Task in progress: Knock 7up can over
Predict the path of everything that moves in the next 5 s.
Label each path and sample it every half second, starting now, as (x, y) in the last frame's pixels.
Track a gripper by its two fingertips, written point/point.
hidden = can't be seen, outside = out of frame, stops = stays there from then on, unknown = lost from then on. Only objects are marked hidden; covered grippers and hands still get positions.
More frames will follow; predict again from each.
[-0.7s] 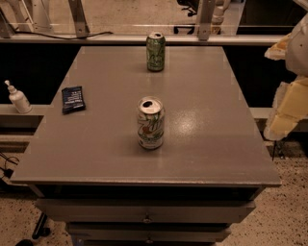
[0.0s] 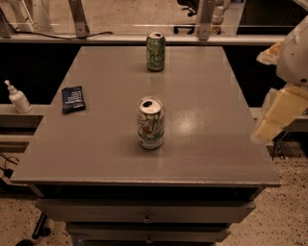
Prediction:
silver 7up can: (151, 123) (151, 123) (151, 123) (151, 123) (148, 115) (152, 107) (163, 91) (171, 89) (173, 98) (172, 109) (171, 116)
robot gripper with yellow fingers: (255, 139)/(258, 59) (215, 142)/(228, 69) (176, 145)/(198, 80) (144, 143)/(172, 92) (137, 128)/(147, 107) (142, 120)/(152, 99) (155, 104)/(163, 86) (168, 104)/(170, 85) (175, 113)/(172, 93) (178, 124)/(173, 102) (178, 130)/(173, 108)

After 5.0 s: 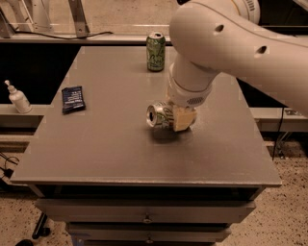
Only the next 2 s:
silver 7up can: (171, 116) (170, 116) (173, 124) (176, 131) (175, 128)
robot gripper with yellow fingers: (178, 130)/(173, 108) (178, 130)/(172, 108) (184, 140)/(168, 95) (195, 147)/(171, 79) (212, 138)/(193, 71)

